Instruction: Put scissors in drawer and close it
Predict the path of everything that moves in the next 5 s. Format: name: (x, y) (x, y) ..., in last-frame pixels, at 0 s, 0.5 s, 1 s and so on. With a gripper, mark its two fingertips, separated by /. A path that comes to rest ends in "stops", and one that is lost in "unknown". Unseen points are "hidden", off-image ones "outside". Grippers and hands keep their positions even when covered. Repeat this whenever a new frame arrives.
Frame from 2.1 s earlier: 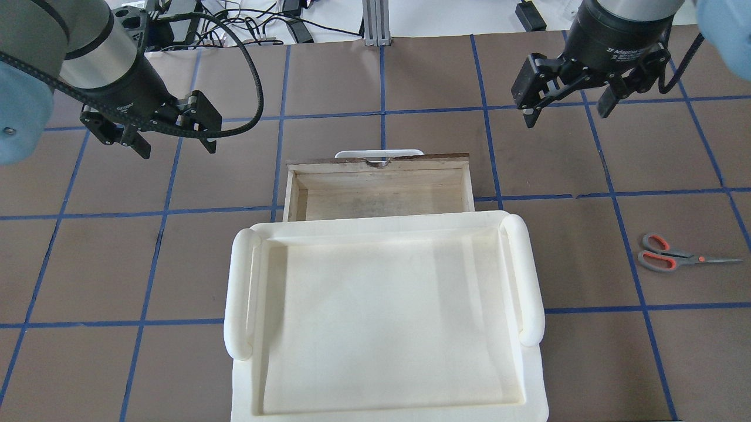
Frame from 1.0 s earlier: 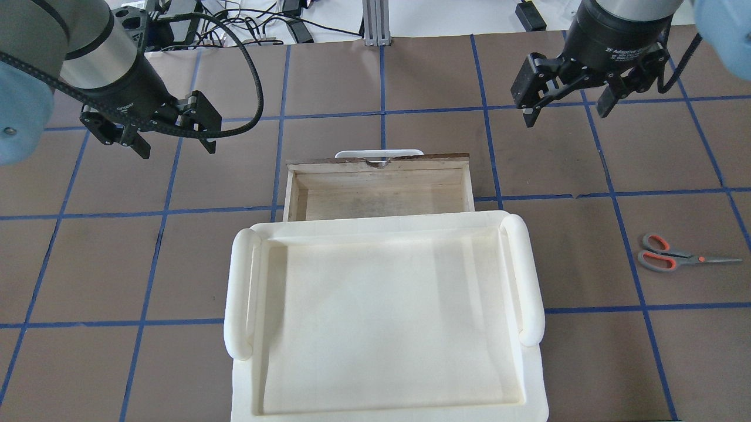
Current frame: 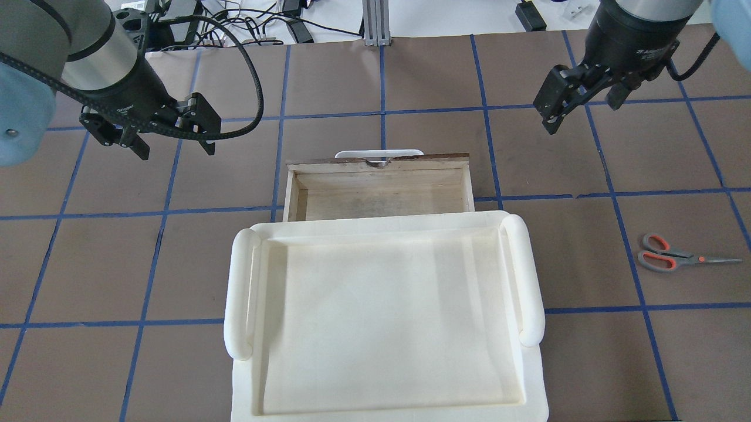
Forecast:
robot's right gripper: (551, 128)/(610, 105) (593, 152)/(635, 119) (670, 196)/(688, 159) (731, 243)/(729, 201) (728, 279)/(721, 235) (714, 279)/(707, 236) (708, 280)/(701, 237) (700, 284)/(694, 243) (697, 279)/(691, 247) (694, 275)/(689, 247) (693, 270)/(688, 243)

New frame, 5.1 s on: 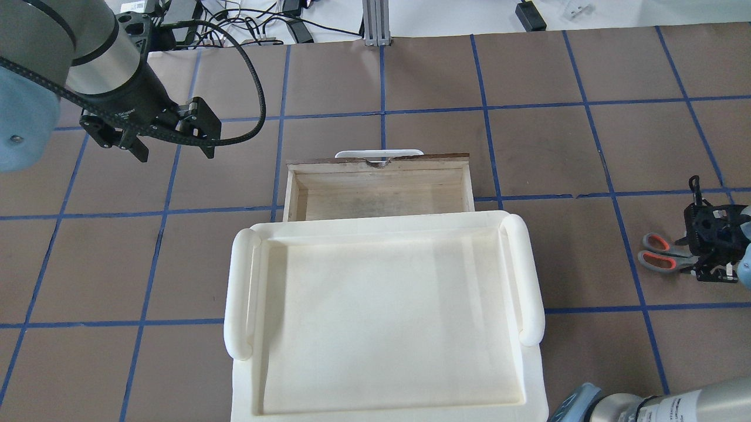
scissors with orange and grey handles: (681, 257) (678, 252) (679, 250) (677, 222) (673, 169) (663, 121) (578, 124) (493, 127) (403, 157) (375, 169) (373, 180)
robot's right gripper: (692, 269)/(688, 243) (691, 263)/(687, 242) (692, 259)/(689, 244) (697, 244)/(694, 229) (696, 185)/(691, 169) (680, 126)/(673, 110) (601, 116)/(594, 100) (502, 136)/(498, 119) (416, 168)/(413, 151) (388, 181)/(385, 165) (386, 190)/(383, 176)

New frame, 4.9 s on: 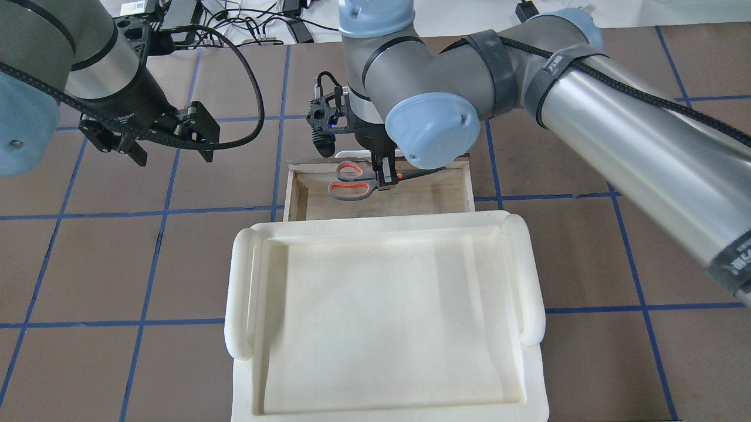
scissors with orange and grey handles: (373, 178) (370, 192) (365, 198) (366, 204) (367, 210) stops
robot's left gripper: (147, 161)/(208, 157) (145, 161)/(207, 158) (145, 161)/(206, 158) (144, 161)/(206, 158) (145, 160)/(206, 157) (144, 160)/(206, 157) (144, 161)/(206, 158) (145, 162)/(206, 159) (149, 159)/(210, 155) (151, 158)/(211, 154) (159, 147)/(218, 142)
robot's right gripper: (386, 189)/(383, 174) (382, 203)/(380, 189) (377, 210)/(374, 195) (377, 213)/(374, 199) (375, 215)/(372, 198) (376, 226)/(369, 184) (370, 211)/(367, 167) (390, 181)/(401, 133) (423, 143)/(455, 98) (444, 120)/(492, 85) (457, 106)/(514, 83)

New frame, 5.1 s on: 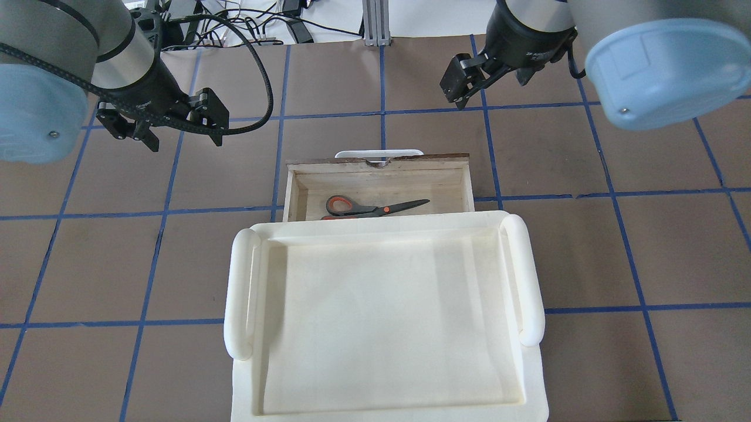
robot's left gripper: (160, 145)/(218, 140) (189, 125)/(246, 123) (240, 116)/(291, 114) (287, 119)/(332, 117) (316, 135)/(359, 131) (323, 144)/(366, 139) (324, 150)/(367, 144) (326, 156)/(369, 150) (325, 160)/(369, 153) stops
robot's right gripper: (461, 103)/(519, 81) (490, 116)/(553, 105) (504, 142)/(571, 133) (520, 142)/(589, 134) (518, 141)/(587, 134) (516, 135)/(585, 128) (517, 134)/(586, 127) (514, 128)/(581, 122) (509, 113)/(575, 107) stops

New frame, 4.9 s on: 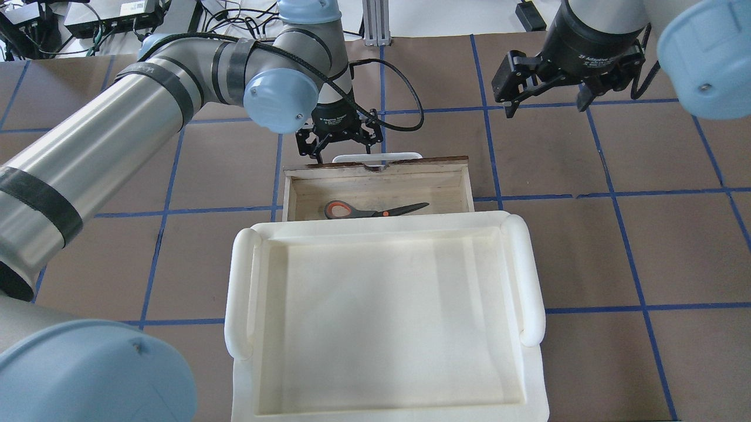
wooden drawer with white handle: (378, 202) (377, 208) (376, 214) (375, 221) (375, 226) (375, 228) (375, 228) (375, 229) (375, 236) (375, 244) (376, 252)
robot's left gripper: (322, 164)/(367, 157) (321, 171)/(366, 163) (319, 179)/(365, 172) (319, 188)/(365, 182) (317, 197)/(363, 191) (318, 187)/(363, 180) (322, 192)/(366, 185) (319, 201)/(365, 194) (317, 209)/(363, 202) (317, 216)/(363, 209) (319, 223)/(366, 217)

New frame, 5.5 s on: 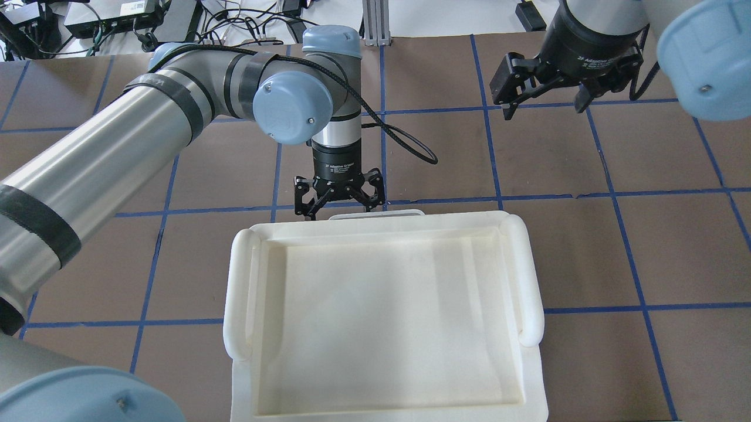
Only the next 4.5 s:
robot's left gripper: (316, 231)/(363, 225) (315, 237)/(363, 230) (318, 241)/(365, 233) (314, 246)/(363, 238) (313, 233)/(362, 224) (308, 176)/(355, 164) (250, 117)/(301, 108) (202, 96)/(257, 92) (192, 99)/(247, 102) (183, 103)/(239, 106)

